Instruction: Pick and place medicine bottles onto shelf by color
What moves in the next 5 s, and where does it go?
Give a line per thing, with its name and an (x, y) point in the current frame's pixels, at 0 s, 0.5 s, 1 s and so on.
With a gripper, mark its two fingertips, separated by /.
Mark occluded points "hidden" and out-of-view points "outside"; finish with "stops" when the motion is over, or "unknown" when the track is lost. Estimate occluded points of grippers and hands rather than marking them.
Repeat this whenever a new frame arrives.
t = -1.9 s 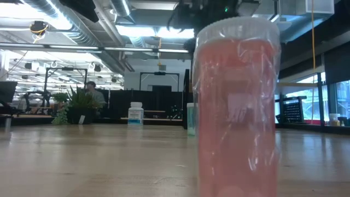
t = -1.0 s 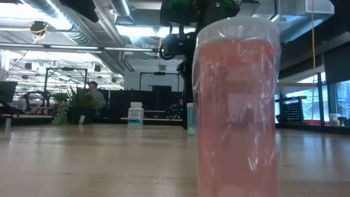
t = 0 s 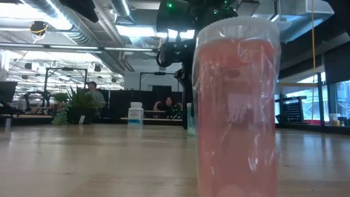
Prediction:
green pill bottle with white cap: (194, 119) (195, 111) hidden (211, 32) (217, 5) hidden hidden hidden hidden hidden hidden
robot's left gripper: (97, 22)/(94, 11) (97, 22)/(94, 11) (97, 21)/(94, 11) (98, 21)/(95, 10) (98, 20)/(95, 9) (100, 20)/(98, 8) (108, 27)/(110, 18) stops
robot's right gripper: (194, 112)/(189, 111) (194, 105)/(190, 104) (202, 64)/(196, 67) (215, 23)/(209, 28) outside (218, 25)/(220, 27) (217, 48)/(220, 49) (219, 57)/(222, 58) (226, 60)/(228, 61) (218, 64)/(221, 65) (220, 68)/(223, 69)

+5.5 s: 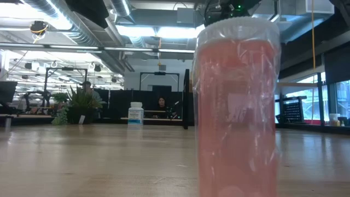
robot's left gripper: (107, 28)/(107, 18) (107, 28)/(107, 18) (110, 26)/(113, 19) (111, 26)/(113, 19) (110, 26)/(113, 19) (110, 26)/(113, 19) (111, 26)/(113, 19) (111, 26)/(113, 19) (111, 26)/(113, 19) (108, 27)/(111, 18) (96, 25)/(96, 11)
robot's right gripper: (219, 70)/(222, 71) (220, 70)/(223, 71) (219, 73)/(222, 73) (219, 73)/(222, 74) (218, 73)/(222, 73) (218, 73)/(222, 73) (218, 73)/(222, 73) (217, 72)/(222, 74) (216, 60)/(221, 61) (218, 30)/(221, 33) (229, 7)/(226, 13)

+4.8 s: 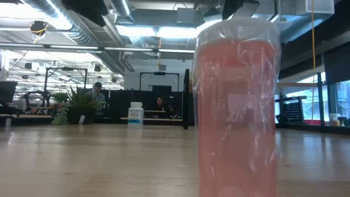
robot's left gripper: (104, 26)/(106, 16) (65, 19)/outside outside outside outside outside outside outside outside outside outside
robot's right gripper: (223, 13)/(223, 18) outside outside outside outside outside outside outside outside stops

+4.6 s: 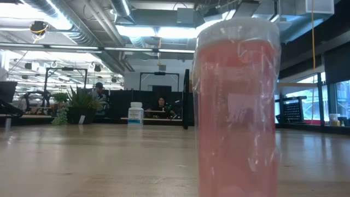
pink pill bottle with white cap: hidden hidden hidden hidden (21, 59) (77, 72) (133, 84) (155, 94) (155, 101) stops
robot's left gripper: outside outside outside outside (46, 66)/(34, 63) (138, 71)/(136, 69) (158, 85)/(158, 83) (156, 104)/(156, 103) stops

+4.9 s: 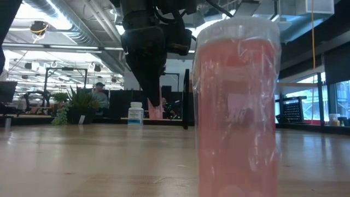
pink pill bottle with white cap: (154, 101) (153, 108) (151, 114) (150, 118) stops
robot's left gripper: (156, 105)/(156, 105) (153, 117)/(152, 117) (153, 117)/(152, 117) (153, 117)/(152, 117) (152, 115)/(152, 116) (157, 82)/(158, 80) (132, 30)/(132, 26) (69, 18)/(64, 9) (37, 20)/(29, 8) (28, 10)/outside (28, 10)/outside
robot's right gripper: outside outside outside outside outside outside outside outside outside (192, 12)/(184, 17) (178, 18)/(171, 22)

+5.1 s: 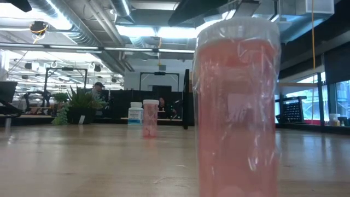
pink pill bottle with white cap: (150, 118) (150, 118) (150, 118) (150, 118) (150, 118) (150, 118) (151, 118) (155, 113) (163, 78) (182, 37) (213, 7)
robot's left gripper: (28, 10)/outside (28, 10)/outside (28, 10)/outside (28, 10)/outside (27, 9)/outside (27, 9)/outside (27, 9)/outside (27, 9)/outside (29, 9)/outside (29, 9)/outside (40, 4)/outside
robot's right gripper: (177, 16)/(170, 21) (166, 42)/(158, 48) (157, 80)/(148, 81) (153, 82)/(146, 83) (151, 88)/(144, 90) (151, 104)/(144, 104) (149, 108)/(145, 107) (151, 105)/(148, 105) (162, 68)/(157, 73) (178, 24)/(172, 31) outside

